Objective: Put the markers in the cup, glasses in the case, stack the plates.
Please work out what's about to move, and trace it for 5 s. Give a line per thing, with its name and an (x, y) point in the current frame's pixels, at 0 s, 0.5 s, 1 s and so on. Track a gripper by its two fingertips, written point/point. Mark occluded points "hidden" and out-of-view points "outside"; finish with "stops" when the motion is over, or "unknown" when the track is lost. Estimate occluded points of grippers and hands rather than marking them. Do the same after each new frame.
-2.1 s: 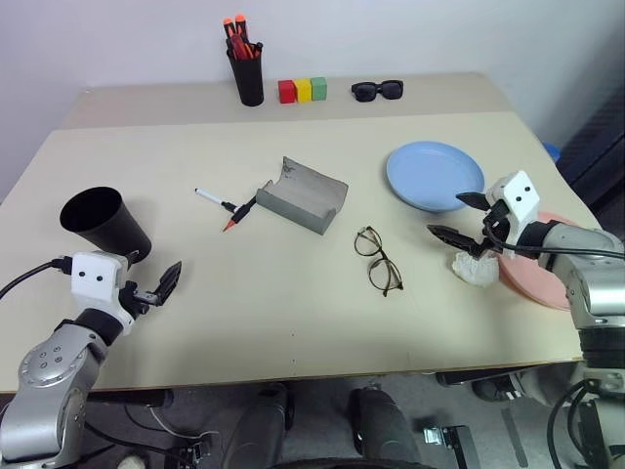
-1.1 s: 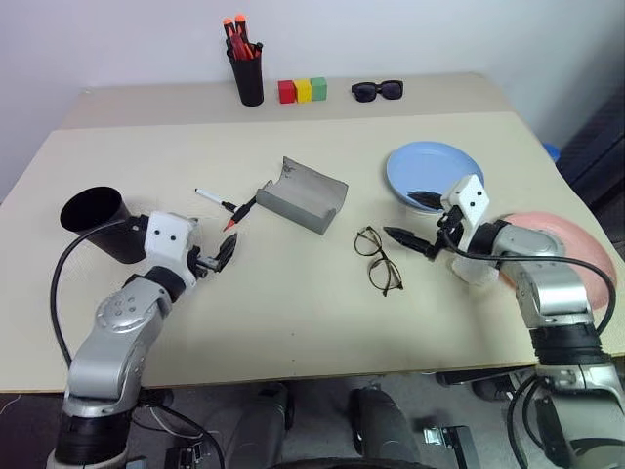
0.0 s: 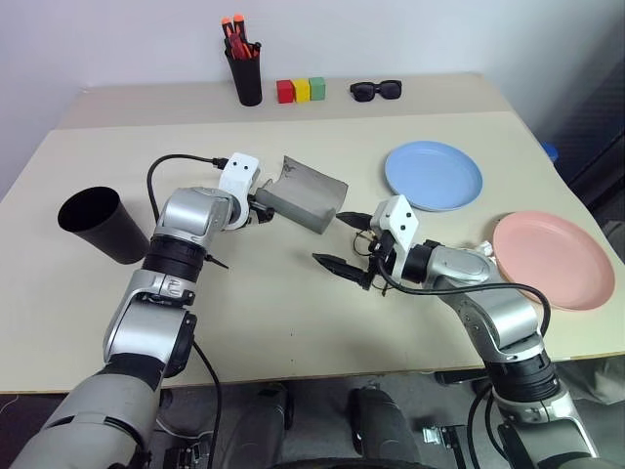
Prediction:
red and black marker: hidden (238, 192) (158, 90) hidden hidden (47, 199) hidden hidden (97, 213) (97, 213) hidden
white marker with black cap: hidden hidden (212, 196) (212, 196) (212, 196) (212, 196) (212, 196) (212, 196) hidden hidden (58, 71)
left gripper: (234, 199)/(262, 206) (235, 189)/(243, 191) (158, 96)/(166, 96) (26, 150)/(29, 148) (8, 174)/(19, 167) (21, 183)/(47, 171) (30, 176)/(81, 156) (117, 157)/(166, 149) (201, 195)/(222, 197) (170, 171)/(178, 173) (71, 104)/(79, 102)
right gripper: (335, 215)/(311, 254) (330, 217)/(307, 256) (317, 202)/(293, 243) (265, 184)/(242, 231) (252, 184)/(229, 232) (251, 187)/(228, 235) (253, 187)/(229, 235) (266, 182)/(240, 224) (276, 182)/(249, 221) (278, 190)/(252, 229) (281, 199)/(257, 240)

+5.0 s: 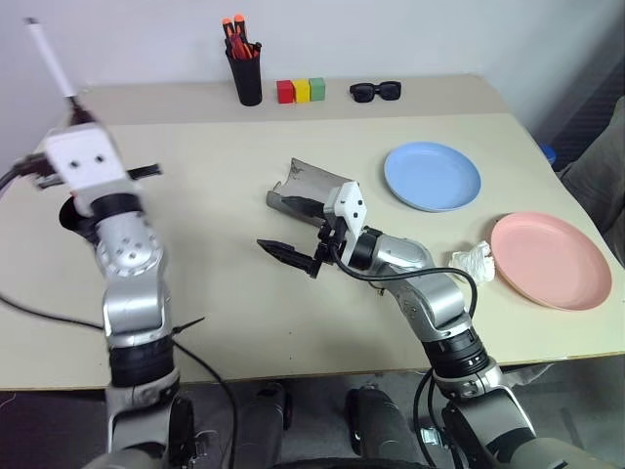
white marker with black cap: (58, 71) (13, 146) (49, 180) hidden hidden hidden hidden hidden hidden hidden hidden
gray glasses case: (312, 195) (312, 195) (312, 195) (312, 195) (312, 195) (299, 206) (286, 217) (270, 244) (270, 255) stops
left gripper: (71, 104)/(79, 102) (24, 165)/(32, 161) (29, 202)/(72, 187) (79, 198)/(127, 186) (272, 189)/(302, 203) (277, 212)/(295, 223) (281, 235)/(289, 243) (273, 264)/(276, 275) (280, 269)/(285, 294) (276, 294)/(284, 323) (274, 305)/(283, 333)
right gripper: (281, 199)/(257, 240) (272, 199)/(248, 241) (272, 198)/(248, 240) (284, 199)/(261, 240) (350, 202)/(329, 242) (368, 206)/(347, 246) (387, 209)/(365, 250) (385, 224)/(365, 261) (392, 240)/(370, 267) (387, 243)/(369, 259) (377, 243)/(373, 249)

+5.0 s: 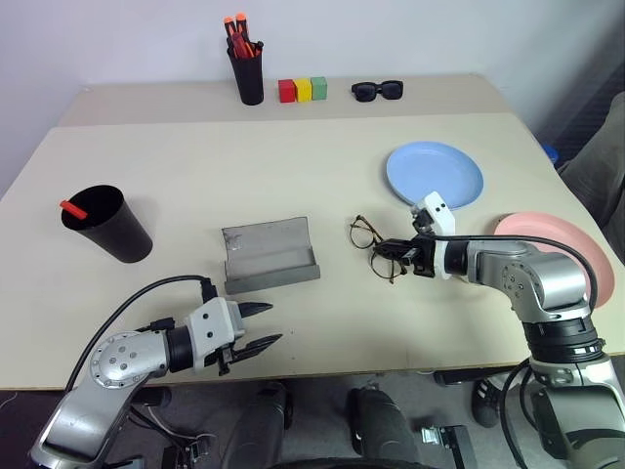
gray glasses case: (270, 255) (270, 255) (270, 255) (270, 255) (270, 255) (270, 255) (270, 255) (270, 255) (270, 258) (272, 264) (274, 271)
round-framed eyeglasses: (377, 249) (375, 251) (373, 253) (369, 246) (325, 235) (260, 242) (268, 258) (273, 266) (273, 266) hidden hidden
left gripper: (273, 306)/(283, 334) (273, 302)/(284, 330) (274, 300)/(285, 328) (274, 299)/(284, 326) (245, 288)/(259, 310) (201, 286)/(221, 302) (199, 286)/(220, 303) (210, 250)/(224, 260) (225, 220)/(231, 223) (241, 241)/(246, 244) (258, 261)/(261, 265)
right gripper: (376, 243)/(373, 248) (382, 238)/(371, 248) (385, 234)/(370, 247) (371, 238)/(368, 242) (328, 227)/(326, 232) (260, 232)/(258, 237) (266, 242)/(265, 260) (281, 236)/(281, 273) (311, 221)/(306, 262) (348, 208)/(336, 244) (385, 196)/(367, 225)

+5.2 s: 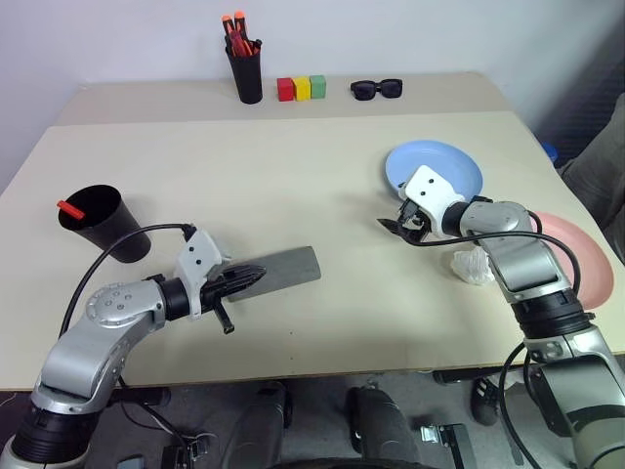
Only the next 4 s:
blue plate: (434, 176) (476, 187) (530, 202) (569, 228) (563, 260) stops
crumpled white tissue: (475, 265) (475, 265) (475, 265) (475, 265) (477, 266) (496, 249) (521, 249) (535, 260) hidden
left gripper: (264, 268)/(267, 272) (289, 271)/(291, 275) (321, 271)/(323, 275) (347, 272)/(349, 276) (345, 273)/(346, 278) (348, 268)/(350, 273) (345, 259)/(348, 263) (295, 242)/(298, 245) (223, 222)/(228, 224)
right gripper: (397, 191)/(377, 219) (442, 206)/(429, 228) (495, 226)/(485, 241) (534, 250)/(525, 263) (499, 259)/(480, 285) (497, 242)/(483, 260) (515, 218)/(494, 238) (473, 197)/(442, 225) (394, 191)/(372, 216)

